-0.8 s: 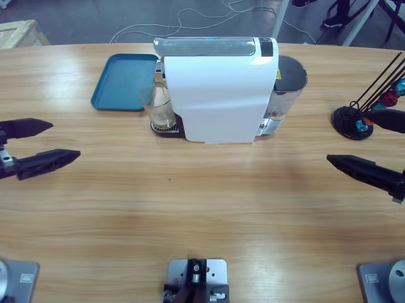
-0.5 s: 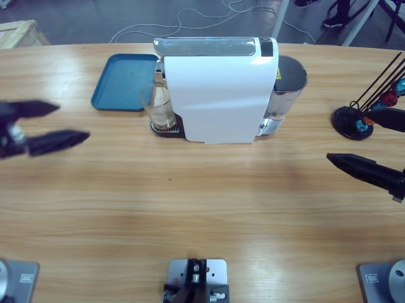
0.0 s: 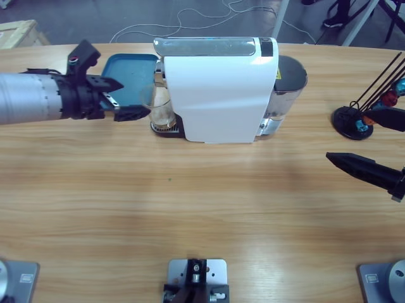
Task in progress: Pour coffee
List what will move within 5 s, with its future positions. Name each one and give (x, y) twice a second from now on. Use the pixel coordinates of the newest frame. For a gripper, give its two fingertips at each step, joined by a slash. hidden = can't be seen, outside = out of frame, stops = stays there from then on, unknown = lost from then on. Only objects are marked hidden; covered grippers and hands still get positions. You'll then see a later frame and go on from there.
clear glass cup: (159, 106) (160, 110) (161, 112) (160, 113) (160, 113) (160, 113) (161, 114) (158, 114) (101, 88) (108, 82) (112, 78)
left gripper: (124, 86)/(151, 111) (148, 81)/(171, 102) (144, 82)/(168, 103) (123, 90)/(148, 116) (131, 100)/(155, 126) (150, 96)/(172, 119) (159, 101)/(177, 119) (156, 101)/(175, 119) (94, 75)/(118, 86) (102, 70)/(126, 81) (93, 70)/(117, 79)

